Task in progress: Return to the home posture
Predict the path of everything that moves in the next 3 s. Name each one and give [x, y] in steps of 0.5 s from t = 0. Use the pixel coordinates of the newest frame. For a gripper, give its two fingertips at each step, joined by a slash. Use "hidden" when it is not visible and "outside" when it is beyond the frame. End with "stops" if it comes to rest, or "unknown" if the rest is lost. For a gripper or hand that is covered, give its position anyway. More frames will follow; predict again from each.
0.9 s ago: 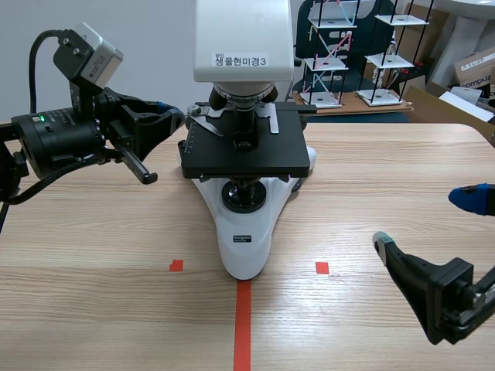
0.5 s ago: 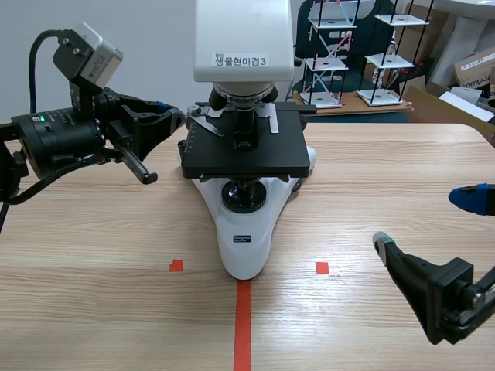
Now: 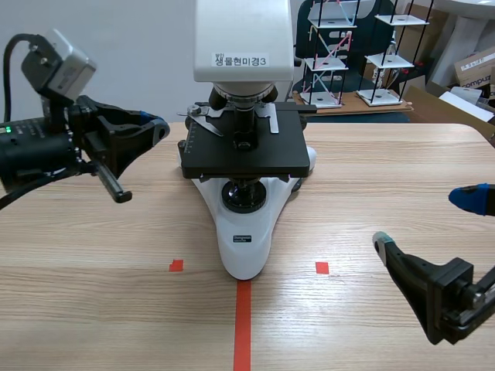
robot's left gripper: [162, 124]/[162, 124] [86, 158]/[111, 185] [27, 167]/[88, 219] stops

